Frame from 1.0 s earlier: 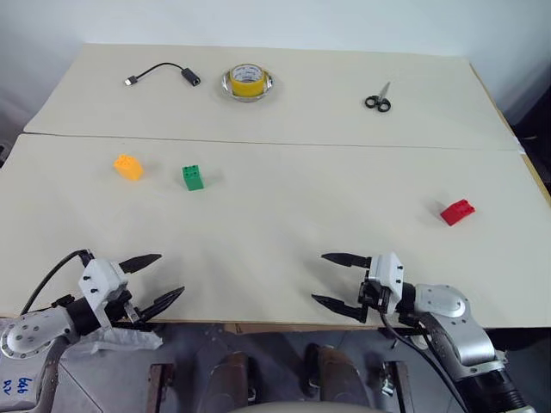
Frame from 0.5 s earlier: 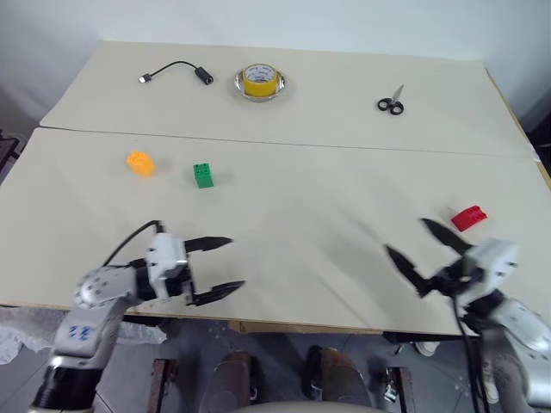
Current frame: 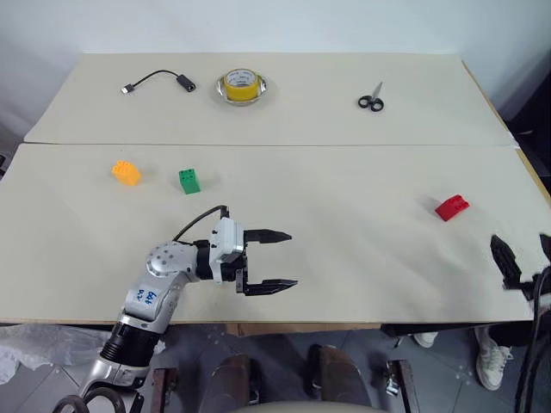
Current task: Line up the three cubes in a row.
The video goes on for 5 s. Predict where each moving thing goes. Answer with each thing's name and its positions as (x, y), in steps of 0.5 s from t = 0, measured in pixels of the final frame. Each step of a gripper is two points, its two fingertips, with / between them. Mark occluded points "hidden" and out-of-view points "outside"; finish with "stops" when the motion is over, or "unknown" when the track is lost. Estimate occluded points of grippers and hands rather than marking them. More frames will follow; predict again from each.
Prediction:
red toy block: (452, 207) (427, 212) (393, 216) (329, 225) (321, 243) (322, 250) (324, 251) stops
green toy block: (189, 181) (190, 181) (189, 181) (192, 179) (194, 177) (194, 178) (197, 177) (200, 176) (204, 175) (207, 175) (238, 213)
yellow toy block: (126, 173) (127, 172) (125, 173) (128, 169) (130, 167) (129, 167) (133, 166) (137, 164) stops
left gripper: (292, 237)/(298, 281) (278, 236)/(286, 280) (263, 235)/(272, 277) (241, 237)/(252, 278) (233, 242)/(246, 283) (218, 231)/(235, 266) (203, 209)/(228, 230) (189, 187)/(221, 194) (190, 172)/(221, 175) (197, 169)/(220, 177) (235, 204)/(247, 225)
right gripper: (541, 233)/(493, 234) (478, 212)/(445, 223) (412, 210)/(395, 226) (328, 213)/(325, 235) (319, 230)/(319, 255) (318, 226)/(321, 265) (335, 206)/(329, 247) (352, 186)/(337, 228) (354, 175)/(336, 219) (354, 181)/(335, 223) (364, 205)/(347, 247)

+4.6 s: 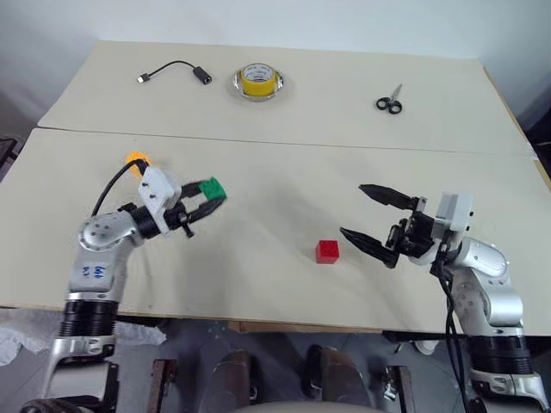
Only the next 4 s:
green toy block: (213, 190) (244, 219) (268, 243) stops
yellow toy block: (139, 163) (137, 164) (134, 165) (129, 167) (132, 165) (129, 167) (132, 167) (156, 183) (201, 244)
left gripper: (205, 182)/(226, 197) (242, 210)/(253, 232) (261, 221)/(265, 252) (186, 189)/(206, 222) (77, 238)/(116, 242) (102, 189)/(137, 194) (120, 164)/(149, 171) (147, 185)/(162, 194) (195, 235)/(199, 256)
right gripper: (358, 187)/(339, 228) (365, 209)/(349, 252) (365, 224)/(352, 268) (337, 207)/(327, 255) (309, 191)/(298, 244) (307, 193)/(296, 245) (308, 195)/(296, 246) (318, 201)/(305, 250) (335, 213)/(326, 263)

